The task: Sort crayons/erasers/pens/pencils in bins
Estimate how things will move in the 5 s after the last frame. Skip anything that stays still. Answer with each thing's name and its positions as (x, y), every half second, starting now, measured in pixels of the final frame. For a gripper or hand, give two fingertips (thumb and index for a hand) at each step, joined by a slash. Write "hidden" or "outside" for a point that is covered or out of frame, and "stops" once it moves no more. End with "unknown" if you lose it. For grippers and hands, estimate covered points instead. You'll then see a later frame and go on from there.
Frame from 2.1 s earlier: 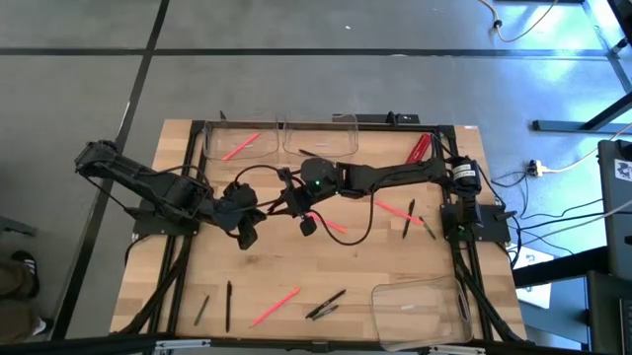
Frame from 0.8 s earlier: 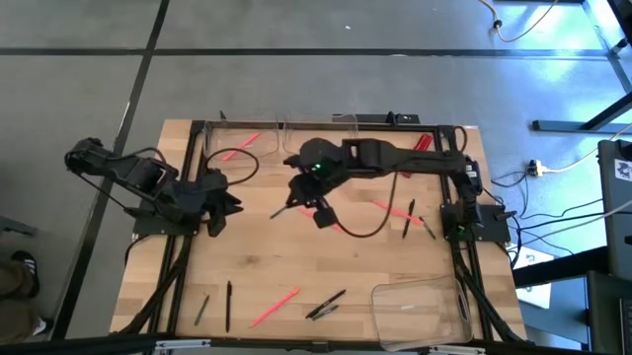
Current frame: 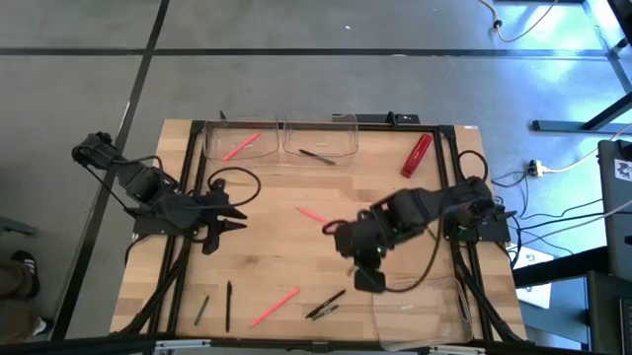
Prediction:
dark crayon: (355, 265) hidden hidden hidden hidden hidden (389, 299) stops
robot's left gripper: (247, 219)/(246, 226) (254, 224)/(253, 232) (254, 224)/(253, 232) (254, 224)/(253, 232) (251, 224)/(251, 231) (227, 231)/(230, 235) (225, 231)/(228, 234) (228, 226)/(231, 230) stops
robot's right gripper: (358, 266)/(358, 264) (400, 308)/(400, 305) (409, 303)/(409, 301) (407, 305)/(407, 300) (406, 303)/(408, 293) (375, 271)/(377, 261) (345, 227)/(348, 218) (342, 223)/(346, 216) (341, 229)/(343, 222) stops

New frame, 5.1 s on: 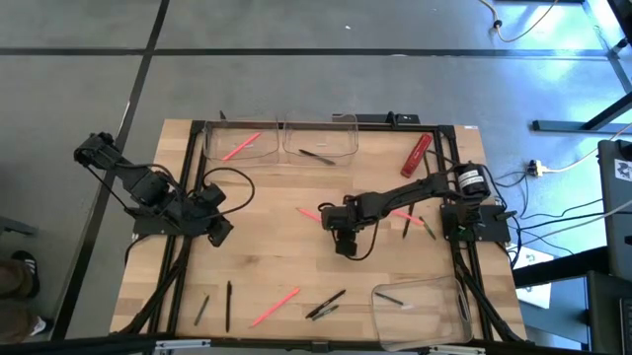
pink pencil: (322, 220) (320, 225) (319, 226) (316, 226) (309, 225) (296, 220) (289, 215) stops
robot's left gripper: (229, 224)/(232, 228) (229, 224)/(232, 228) (229, 224)/(232, 228) (229, 224)/(232, 228) (230, 222)/(233, 226) (247, 214)/(247, 221) (266, 210)/(266, 217) (271, 211)/(271, 218) (272, 208)/(272, 215) (270, 207)/(269, 213) (268, 207)/(268, 210)
robot's right gripper: (341, 234)/(343, 226) (342, 232)/(342, 229) (342, 232)/(342, 230) (341, 233)/(341, 231) (331, 232)/(331, 230) (315, 225)/(315, 222) (310, 222)/(311, 219) stops

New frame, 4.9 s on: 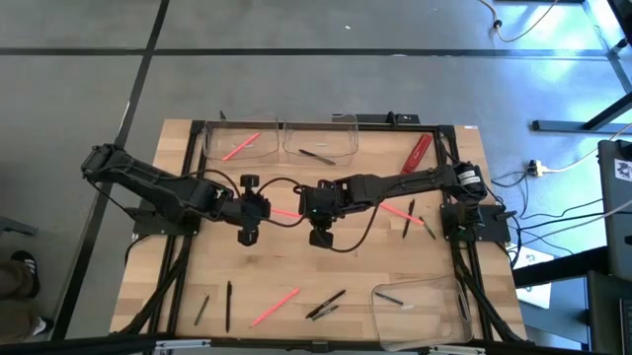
pink pencil: (289, 214) (289, 214) (288, 214) (266, 179) (247, 141) (247, 144) (248, 147) stops
robot's left gripper: (268, 206)/(268, 210) (267, 212)/(267, 212) (267, 211)/(267, 212) (246, 187)/(246, 187) (229, 158)/(230, 159) (233, 150)/(233, 151) (237, 153)/(237, 154) (235, 152)/(238, 156) (230, 166)/(235, 170) (229, 200)/(233, 204) (231, 214)/(235, 218)
robot's right gripper: (311, 221)/(311, 219) (311, 221)/(312, 219) (311, 226)/(313, 217) (322, 222)/(324, 210) (320, 221)/(322, 209) (320, 221)/(322, 209) (320, 221)/(322, 209) (320, 220)/(322, 209) (333, 205)/(336, 193) (362, 208)/(366, 197) (387, 214)/(393, 205)

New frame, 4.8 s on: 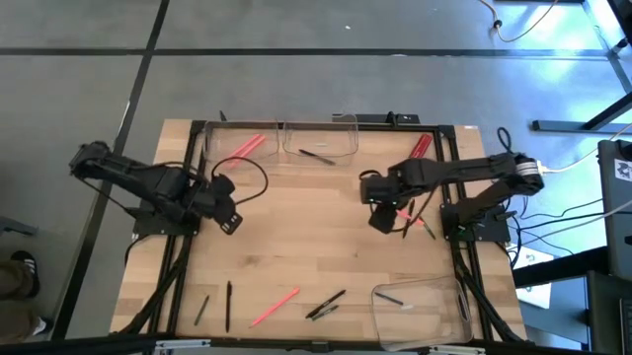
robot's right gripper: (384, 212)/(390, 202) (363, 241)/(363, 229) (337, 275)/(332, 263) (333, 294)/(328, 282) (336, 287)/(334, 274) (333, 297)/(328, 286) (329, 304)/(325, 292) (335, 307)/(331, 296) (335, 304)/(331, 292) (333, 297)/(332, 294) (330, 295)/(330, 292)

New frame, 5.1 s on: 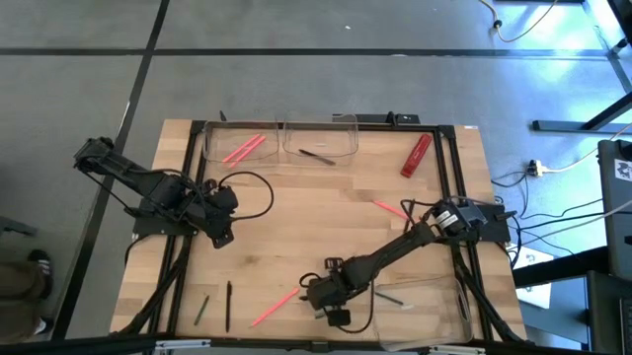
black pen: (323, 294) (314, 271) (303, 238) hidden hidden hidden (327, 138) (325, 138) (324, 143) stops
pink pencil: (275, 308) (263, 295) (249, 286) (245, 284) stops
hand on the left: outside outside (69, 152)/(79, 147) (41, 81)/(57, 87) outside outside outside outside outside outside outside
robot's left gripper: (234, 213)/(236, 219) (234, 213)/(236, 219) (234, 213)/(236, 219) (237, 206)/(239, 212) (243, 182)/(248, 186) (242, 170)/(246, 174) (242, 170)/(247, 174) (242, 170)/(247, 174) (242, 177)/(247, 181) (240, 202)/(244, 205) (240, 226)/(244, 230)
robot's right gripper: (328, 294)/(328, 291) (322, 277)/(322, 274) (311, 240)/(311, 237) (315, 173)/(315, 170) (329, 130)/(330, 128) (331, 135)/(331, 132) (332, 139)/(333, 137) (330, 138)/(331, 134) (328, 134)/(330, 126) (316, 147)/(316, 138) (321, 181)/(318, 170)

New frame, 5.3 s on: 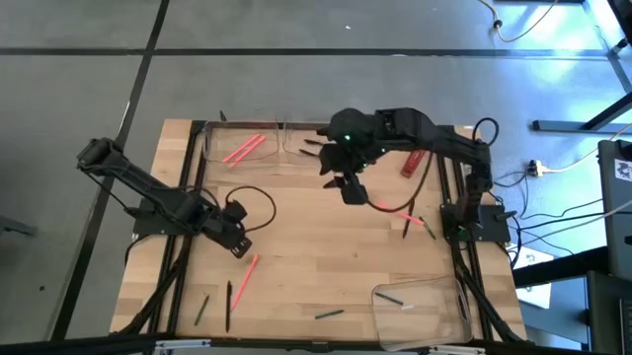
pink pencil: (244, 283) (244, 283) (244, 283) (244, 283) (239, 282) (240, 279) (243, 250) (242, 204) (243, 156) (242, 147) (243, 148)
black pen: (228, 306) (228, 306) (228, 306) (228, 306) (215, 304) (206, 303) stops
olive green crayon: (201, 310) (201, 310) (201, 310) (201, 310) (198, 308) (191, 303) (187, 300) stops
hand on the left: outside outside outside outside outside outside outside (3, 76)/(11, 73) (56, 169)/(50, 183) outside outside
robot's left gripper: (242, 235)/(245, 239) (247, 252)/(251, 256) (254, 256)/(258, 260) (254, 255)/(258, 259) (254, 256)/(257, 259) (256, 258)/(256, 258) (260, 239)/(260, 239) (252, 185)/(253, 185) (259, 127)/(260, 127) (258, 113)/(258, 113) (261, 128)/(262, 128)
robot's right gripper: (324, 189)/(321, 177) (326, 194)/(324, 181) (326, 193)/(324, 180) (328, 194)/(327, 181) (329, 194)/(327, 181) (329, 194)/(327, 181) (329, 194)/(327, 181) (328, 194)/(326, 181) (328, 192)/(326, 179) (326, 172)/(327, 159) (326, 169)/(328, 156)

